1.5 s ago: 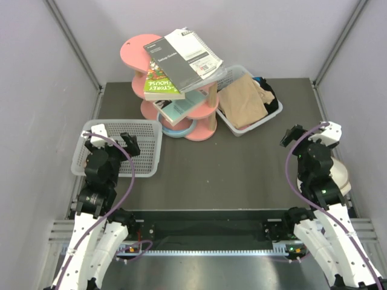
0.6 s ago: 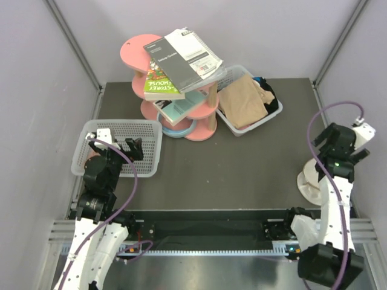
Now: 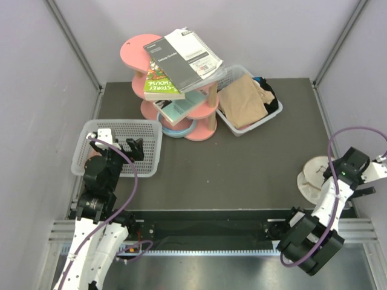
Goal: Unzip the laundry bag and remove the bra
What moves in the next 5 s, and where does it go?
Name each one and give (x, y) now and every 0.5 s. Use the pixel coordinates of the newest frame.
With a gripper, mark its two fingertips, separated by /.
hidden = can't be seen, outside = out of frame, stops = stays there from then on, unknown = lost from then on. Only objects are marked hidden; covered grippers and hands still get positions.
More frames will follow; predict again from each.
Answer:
round white mesh laundry bag: (323, 180) (316, 168) (309, 157) (247, 153) (214, 161) (208, 164) stops
robot's left gripper: (118, 139)/(141, 138) (119, 139)/(141, 139) (117, 139)/(140, 138) (119, 139)/(142, 138) (123, 140)/(145, 139) (133, 140)/(153, 137) (170, 148)/(189, 149) (179, 163)/(194, 162) (186, 169)/(197, 168) (196, 171)/(196, 171) (196, 167)/(196, 167)
robot's right gripper: (340, 171)/(349, 192) (339, 177)/(340, 179) (321, 146)/(321, 146) (255, 131)/(255, 131) (217, 145)/(227, 145) (226, 155)/(238, 154) (201, 185)/(210, 182) (200, 185)/(209, 183) (200, 182)/(209, 180) (203, 186)/(212, 184) (210, 185)/(219, 184)

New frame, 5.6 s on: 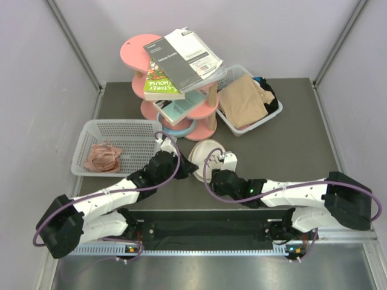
robot's left gripper: (197, 167)/(197, 167) (198, 167)/(198, 167) (196, 167)/(196, 167) (194, 167)/(194, 167) (194, 153)/(206, 153) (183, 163)/(200, 161) (190, 171)/(200, 169) (197, 168)/(197, 168) (195, 167)/(195, 167) (192, 166)/(192, 166) (198, 156)/(200, 155)
robot's right gripper: (210, 184)/(217, 182) (214, 182)/(214, 182) (215, 180)/(215, 180) (224, 176)/(224, 176) (218, 182)/(218, 182) (207, 186)/(207, 186) (200, 185)/(200, 185) (200, 185)/(200, 185) (203, 184)/(203, 184) (215, 184)/(215, 184) (211, 186)/(211, 186)

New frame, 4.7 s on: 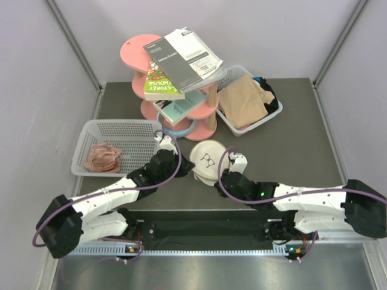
robot's left gripper: (193, 164)/(193, 164) (192, 154)/(205, 154) (186, 169)/(198, 167) (194, 170)/(195, 170) (194, 169)/(194, 169) (190, 165)/(190, 165) (191, 162)/(191, 162) (185, 157)/(198, 156) (184, 172)/(194, 169) (191, 171)/(191, 171) (191, 170)/(191, 170)
robot's right gripper: (216, 184)/(216, 184) (206, 187)/(206, 187) (195, 183)/(195, 183) (195, 184)/(195, 184) (195, 184)/(195, 184) (208, 184)/(208, 184) (212, 184)/(212, 184) (203, 188)/(203, 188) (190, 185)/(190, 185) stops

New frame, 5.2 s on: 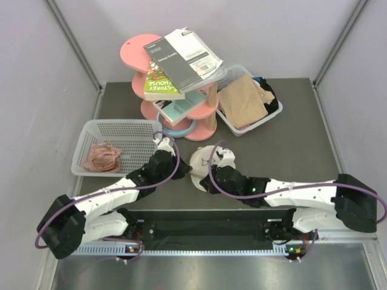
round white mesh laundry bag: (212, 168) (211, 167) (211, 167) (207, 168) stops
robot's left gripper: (191, 167)/(191, 167) (193, 163)/(193, 163) (187, 157)/(200, 156) (184, 171)/(193, 169) (189, 170)/(189, 170) (188, 169)/(188, 169) (187, 165)/(187, 165) (184, 163)/(184, 163) (179, 159)/(195, 157) (183, 173)/(192, 171) (189, 170)/(189, 170)
robot's right gripper: (201, 182)/(201, 182) (208, 184)/(208, 184) (197, 186)/(197, 186) (187, 184)/(187, 184) (187, 184)/(187, 184) (188, 185)/(188, 185) (194, 182)/(194, 182) (205, 185)/(205, 185) (204, 186)/(204, 186) (193, 184)/(193, 184) (190, 185)/(190, 185)

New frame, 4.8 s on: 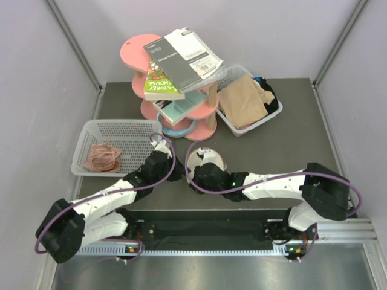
robot's left gripper: (189, 170)/(189, 170) (188, 169)/(188, 169) (187, 166)/(187, 166) (179, 164)/(189, 162) (180, 169)/(187, 167) (185, 167)/(185, 167) (182, 166)/(182, 166) (182, 166)/(182, 166) (180, 170)/(190, 169) (162, 155)/(177, 153) (154, 154)/(170, 151)
robot's right gripper: (190, 185)/(190, 185) (190, 185)/(190, 185) (195, 186)/(195, 186) (199, 188)/(199, 188) (192, 187)/(192, 187) (192, 187)/(192, 187) (202, 188)/(202, 188) (213, 176)/(213, 176) (223, 174)/(228, 174) (217, 159)/(227, 157) (189, 157)/(195, 155)

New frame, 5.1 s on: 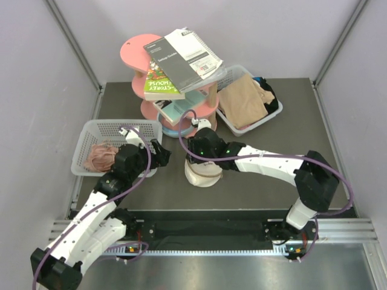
robot's left gripper: (154, 154)/(170, 152) (152, 154)/(168, 152) (153, 154)/(169, 153) (156, 156)/(172, 155) (156, 156)/(172, 155) (156, 156)/(172, 155) (157, 156)/(173, 156) (170, 159)/(183, 158) (178, 159)/(191, 158) (184, 162)/(192, 161) (187, 162)/(187, 162)
robot's right gripper: (187, 157)/(192, 156) (186, 159)/(190, 158) (187, 159)/(187, 159) (185, 159)/(185, 159) (184, 160)/(185, 160) (184, 160)/(184, 160) (186, 161)/(186, 161) (191, 157)/(191, 157) (195, 156)/(195, 156) (200, 155)/(200, 155) (229, 154)/(230, 154)

